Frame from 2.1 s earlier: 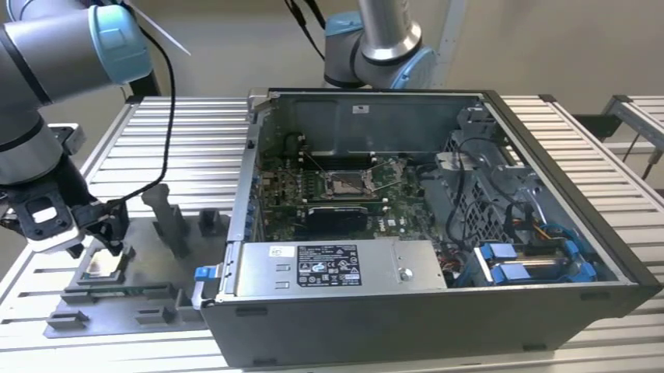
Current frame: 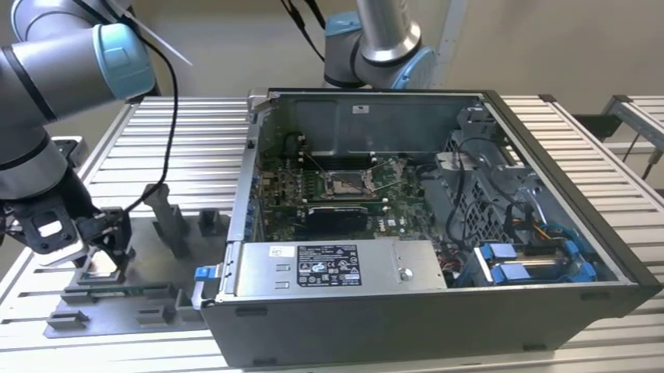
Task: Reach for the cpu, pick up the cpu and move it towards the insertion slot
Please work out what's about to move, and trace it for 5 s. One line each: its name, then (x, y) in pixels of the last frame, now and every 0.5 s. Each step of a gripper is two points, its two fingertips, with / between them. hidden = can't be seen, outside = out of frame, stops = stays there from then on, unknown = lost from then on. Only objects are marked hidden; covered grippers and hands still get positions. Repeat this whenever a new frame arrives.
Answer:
gripper: (128, 256)/(64, 260) (129, 258)/(66, 262) (130, 259)/(67, 263) (130, 259)/(68, 263) (131, 260)/(68, 264) (131, 260)/(69, 264) (131, 260)/(69, 264) (131, 260)/(69, 264) (104, 266)/(104, 266) stops

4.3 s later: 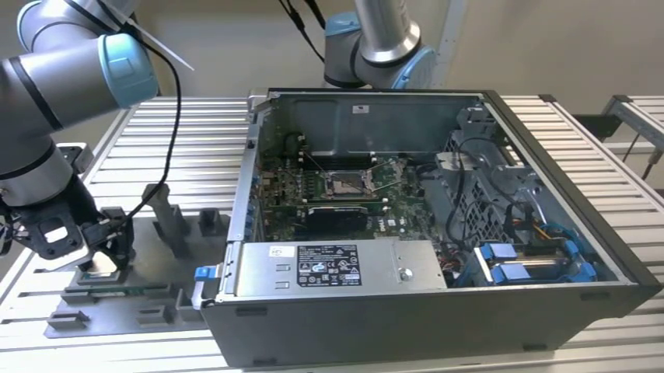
square silver CPU: (104, 264) (103, 264) (103, 263) (102, 263) (100, 261) (99, 259) (97, 257) (95, 255) (93, 252) (91, 250) (89, 247)
gripper: (104, 266)/(104, 266) (104, 266)/(104, 266) (104, 266)/(104, 266) (103, 265)/(103, 265) (101, 263)/(101, 263) (100, 261)/(100, 261) (99, 260)/(99, 260) (98, 258)/(98, 258) (96, 256)/(96, 256) stops

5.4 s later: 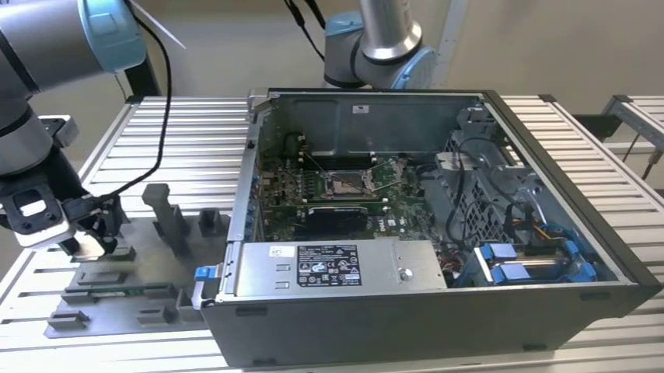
square silver CPU: (87, 246) (86, 244) (84, 242) (82, 239) (79, 237) (77, 234) (75, 232) (73, 229) (71, 226) (69, 224) (66, 221)
gripper: (92, 250)/(92, 250) (91, 248)/(91, 248) (89, 246)/(89, 246) (87, 244)/(87, 244) (86, 242)/(86, 242) (84, 239)/(84, 239) (82, 237)/(82, 237) (80, 234)/(80, 234) (77, 231)/(77, 231) (75, 228)/(75, 228) (73, 225)/(73, 225)

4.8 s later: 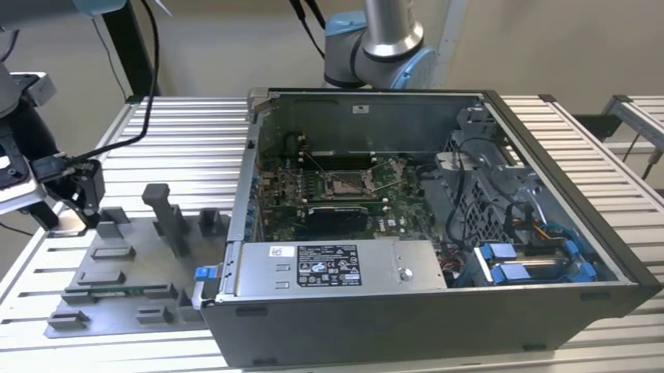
square silver CPU: (67, 223) (64, 219) (61, 215) (59, 212) (56, 209) (53, 206) (51, 203) (48, 200) (44, 196) (39, 190) (37, 186)
gripper: (74, 226)/(74, 226) (71, 222)/(71, 222) (68, 219)/(68, 219) (66, 216)/(66, 216) (64, 213)/(64, 213) (62, 210)/(62, 210) (60, 207)/(60, 207) (58, 204)/(58, 204) (54, 200)/(54, 200) (51, 195)/(51, 195) (47, 190)/(47, 190)

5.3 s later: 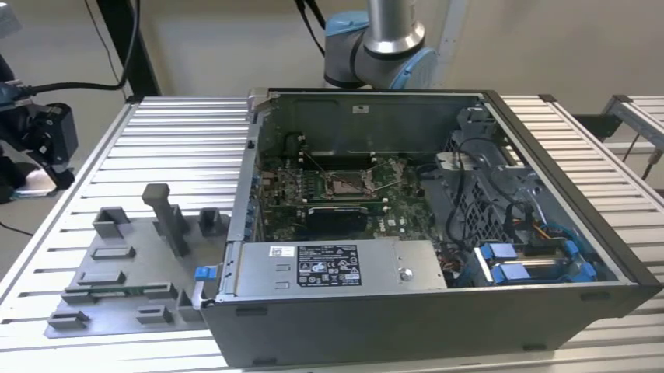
square silver CPU: (35, 183) (31, 180) (27, 176) (22, 168) (16, 160) (11, 151) (6, 142) (3, 135) (8, 134) (13, 133) (19, 132)
gripper: (46, 188)/(46, 188) (43, 185)/(43, 185) (40, 179)/(40, 179) (34, 172)/(34, 172) (28, 164)/(28, 164) (22, 156)/(22, 156) (16, 148)/(16, 148) (10, 139)/(10, 139) (9, 138)/(9, 138) (12, 138)/(12, 138) (25, 138)/(25, 138)

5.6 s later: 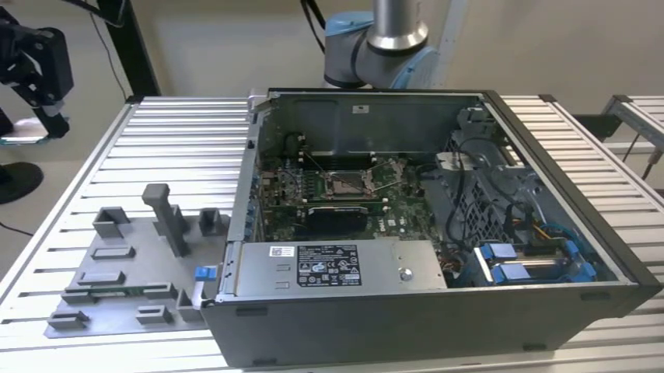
square silver CPU: (25, 131) (35, 131) (46, 131) (56, 130) (69, 130) (82, 130) (96, 130) (113, 129) (128, 128) (142, 128) (160, 128)
gripper: (40, 138)/(40, 138) (52, 138)/(52, 138) (62, 138)/(62, 138) (72, 137)/(72, 137) (83, 137)/(83, 137) (96, 137)/(96, 137) (111, 137)/(111, 137) (128, 137)/(128, 137) (144, 137)/(144, 137) (160, 137)/(160, 137) (175, 137)/(175, 137)

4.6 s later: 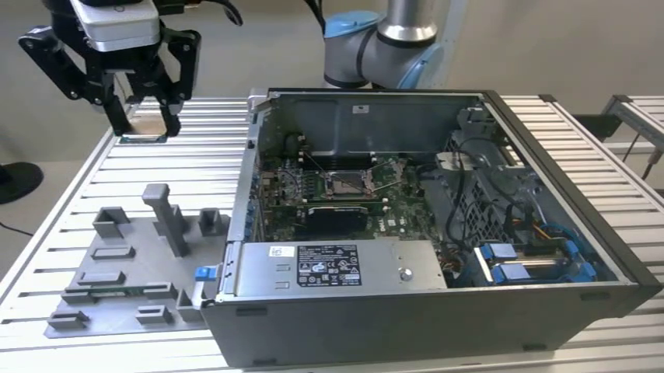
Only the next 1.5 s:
square silver CPU: (145, 128) (164, 128) (182, 128) (200, 128)
gripper: (163, 137)/(163, 137) (178, 137)/(178, 137) (196, 137)/(196, 137) (214, 136)/(214, 136)

